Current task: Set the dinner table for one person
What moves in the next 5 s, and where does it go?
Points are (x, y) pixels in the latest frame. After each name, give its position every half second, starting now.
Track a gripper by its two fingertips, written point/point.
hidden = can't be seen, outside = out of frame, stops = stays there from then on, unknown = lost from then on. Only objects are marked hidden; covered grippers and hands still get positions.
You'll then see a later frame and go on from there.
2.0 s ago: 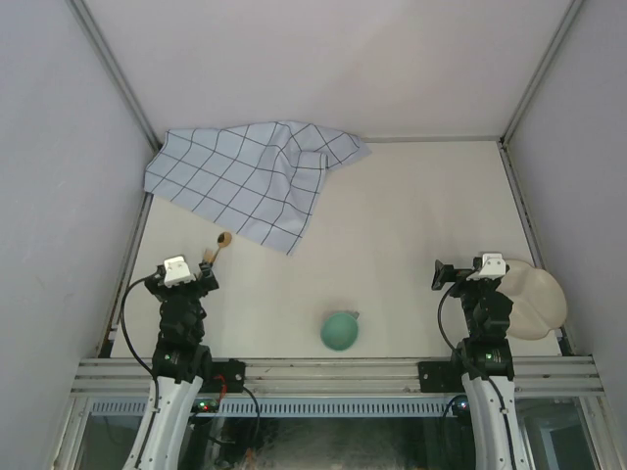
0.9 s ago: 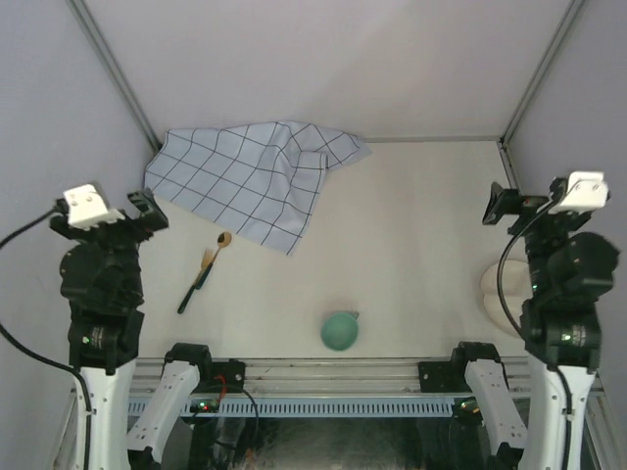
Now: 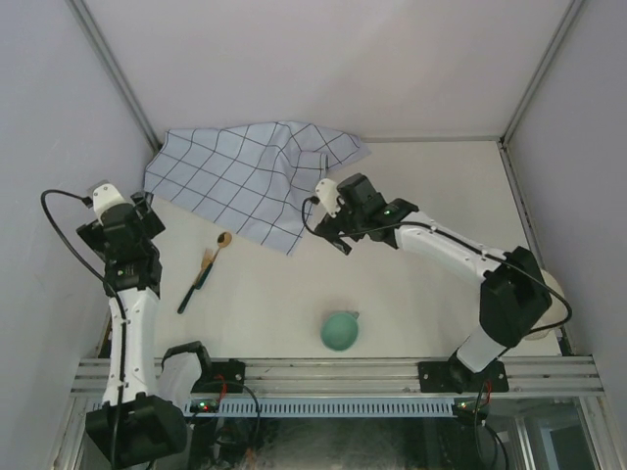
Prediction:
light blue checked cloth: (253, 179) (253, 179) (253, 179) (253, 179) (253, 179) (253, 180) (261, 185) (278, 198) (278, 200) (278, 200) (289, 198)
gold spoon with dark handle: (213, 259) (213, 259) (213, 259) (213, 259) (213, 259) (213, 259) (217, 261) (235, 269) (236, 270) (236, 270) (242, 273)
robot's left gripper: (106, 239)/(140, 218) (99, 242)/(133, 218) (103, 243)/(137, 220) (103, 243)/(137, 220) (106, 244)/(139, 221) (106, 244)/(139, 221) (114, 236)/(148, 216) (163, 238)/(194, 231) (159, 238)/(193, 236) (148, 249)/(177, 232) (164, 255)/(191, 239)
robot's right gripper: (338, 241)/(356, 212) (285, 245)/(297, 215) (283, 260)/(294, 235) (284, 254)/(295, 232) (283, 260)/(294, 241) (282, 252)/(284, 249) (317, 240)/(317, 239) (384, 223)/(385, 222) (367, 218)/(368, 218) (375, 215)/(376, 215) (400, 208)/(401, 208)

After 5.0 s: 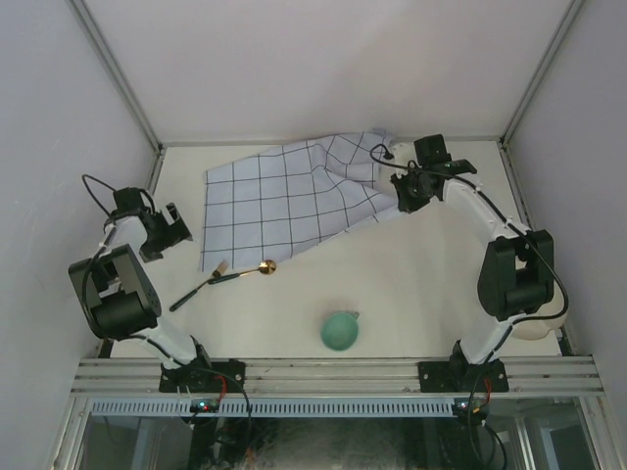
light blue checked cloth: (290, 198) (295, 202) (296, 203) (296, 203) (296, 203) (296, 203) (296, 203) (297, 203) (316, 178) (296, 193) (262, 224)
gold spoon with dark handle: (243, 273) (245, 276) (246, 276) (246, 276) (246, 276) (246, 276) (246, 276) (246, 276) (246, 276) (239, 284) (229, 294)
robot's left gripper: (163, 255)/(190, 239) (170, 257)/(196, 241) (191, 249)/(216, 236) (195, 265)/(222, 257) (199, 269)/(226, 265) (206, 272)/(231, 266) (217, 268)/(232, 263) (228, 265)/(228, 265) (218, 214)/(218, 214) (204, 167)/(204, 167) (162, 162)/(162, 162)
robot's right gripper: (402, 208)/(402, 208) (405, 213)/(405, 213) (399, 209)/(400, 209) (401, 209)/(401, 209) (401, 209)/(402, 208) (401, 209)/(402, 209) (402, 208)/(403, 208) (405, 209)/(405, 209) (422, 190)/(423, 189) (456, 161)/(457, 161) (500, 151)/(501, 150)

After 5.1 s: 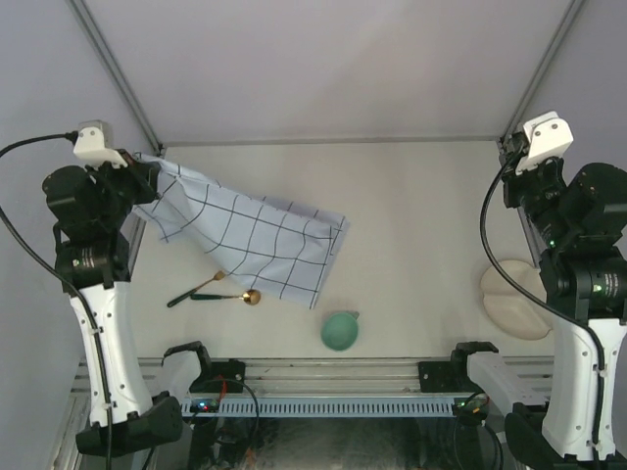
light blue checked cloth: (252, 233) (250, 243) (251, 244) (251, 245) (251, 245) (264, 211) (286, 180) (301, 171) (306, 158) (320, 187) (327, 196)
gold fork with dark handle: (198, 288) (196, 287) (196, 287) (196, 287) (196, 287) (220, 276) (244, 265) (246, 264) (246, 264) (246, 266) (241, 272)
robot's left gripper: (158, 163)/(158, 163) (177, 195)/(177, 195) (171, 211)/(171, 211) (171, 211)/(171, 211) (171, 211)/(171, 211) (171, 209)/(171, 209) (171, 166)/(171, 166) (184, 133)/(184, 133) (166, 107)/(166, 107) (153, 120)/(153, 120) (146, 128)/(146, 128)
robot's right gripper: (500, 154)/(501, 153) (401, 203)/(431, 180) (325, 219)/(343, 199) (307, 221)/(323, 203) (309, 217)/(309, 216) (327, 199)/(327, 199) (413, 135)/(413, 135) (430, 147)/(431, 146) (476, 117)/(478, 117) (506, 120)/(508, 119) (515, 110)/(516, 110)

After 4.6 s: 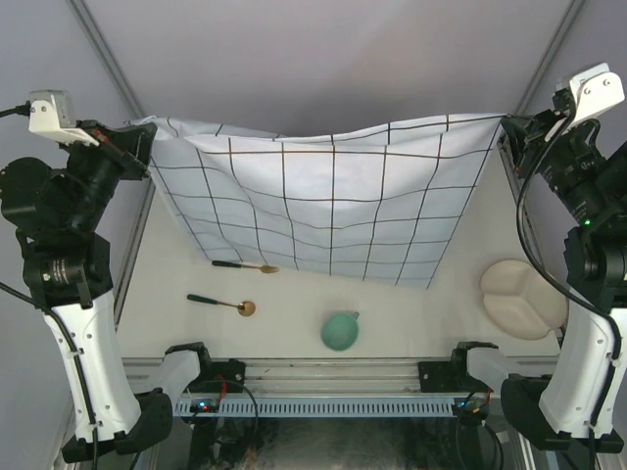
light blue checked cloth: (325, 197) (328, 196) (328, 193) (298, 199) (216, 212) (219, 202) (240, 189) (238, 218) (237, 225) stops
gold fork with dark handle: (246, 266) (239, 274) (238, 273) (238, 273) hidden (226, 269) stops
robot's left gripper: (151, 122)/(151, 122) (144, 131)/(144, 131) (130, 131)/(130, 131) (137, 102)/(137, 102) (176, 87)/(176, 87) (168, 83)/(168, 83) (229, 74)/(229, 74) (187, 149)/(187, 149) (174, 173)/(174, 173) (165, 172)/(165, 172) (163, 172)/(163, 172)
robot's right gripper: (507, 116)/(508, 115) (520, 108)/(522, 108) (531, 113)/(533, 112) (521, 83)/(522, 83) (473, 60)/(474, 59) (436, 103)/(442, 100) (408, 182)/(441, 161) (328, 230)/(343, 207) (288, 265)/(298, 239) (267, 270)/(277, 234) (275, 301)/(283, 267)

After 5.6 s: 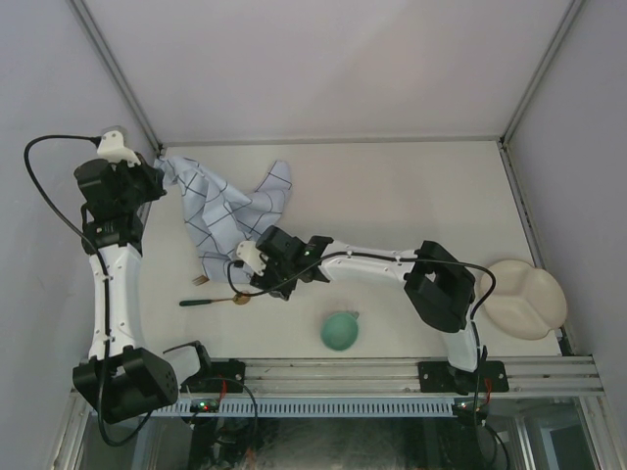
light blue checked cloth: (236, 226) (235, 220) (246, 210) (254, 184) (272, 166) (287, 172) (264, 184) (224, 203) (220, 214) (218, 179) (331, 156)
gold fork with dark handle: (224, 268) (227, 267) (251, 261) (267, 255) (271, 254) (264, 255) hidden hidden hidden (220, 273) (220, 275)
robot's left gripper: (160, 171)/(160, 171) (158, 171)/(158, 171) (153, 149)/(153, 149) (127, 103)/(127, 103) (125, 114)/(125, 114) (117, 107)/(117, 107) (146, 76)/(146, 76) (167, 83)/(167, 83) (161, 124)/(161, 124) (203, 13)/(203, 13) (317, 36)/(317, 36)
robot's right gripper: (273, 294)/(276, 282) (279, 273)/(279, 272) (317, 188)/(317, 188) (355, 138)/(356, 138) (431, 90)/(432, 90) (470, 87)/(471, 86) (440, 68)/(441, 68) (432, 75)/(433, 75) (339, 158)/(361, 138) (405, 193)/(432, 175) (425, 209)/(452, 195)

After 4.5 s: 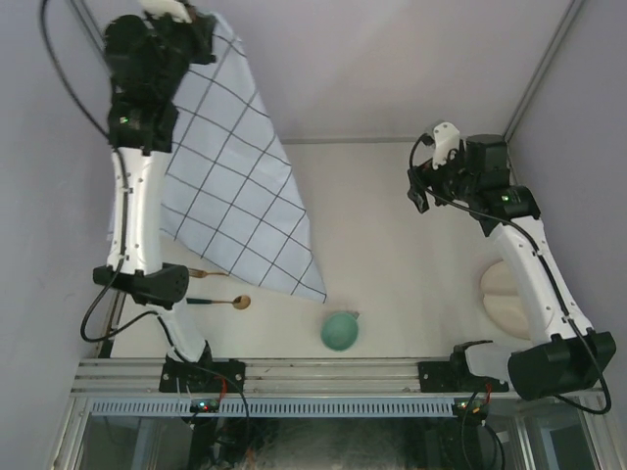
light blue checked cloth: (218, 176) (340, 154) (319, 187) (311, 194) stops
robot's left gripper: (214, 15)/(214, 15) (317, 39)/(317, 39) (208, 144)/(228, 143) (200, 182)/(227, 188) (183, 206)/(208, 213) (106, 224)/(138, 217) (89, 238)/(121, 227) (90, 245)/(120, 232) stops
robot's right gripper: (408, 194)/(435, 176) (425, 210)/(452, 197) (428, 211)/(455, 196) (425, 211)/(454, 195) (389, 229)/(413, 208) (295, 224)/(309, 202) (260, 258)/(269, 239) (248, 263)/(256, 244) (243, 275)/(249, 259) (243, 274)/(244, 271) (241, 287)/(241, 286)

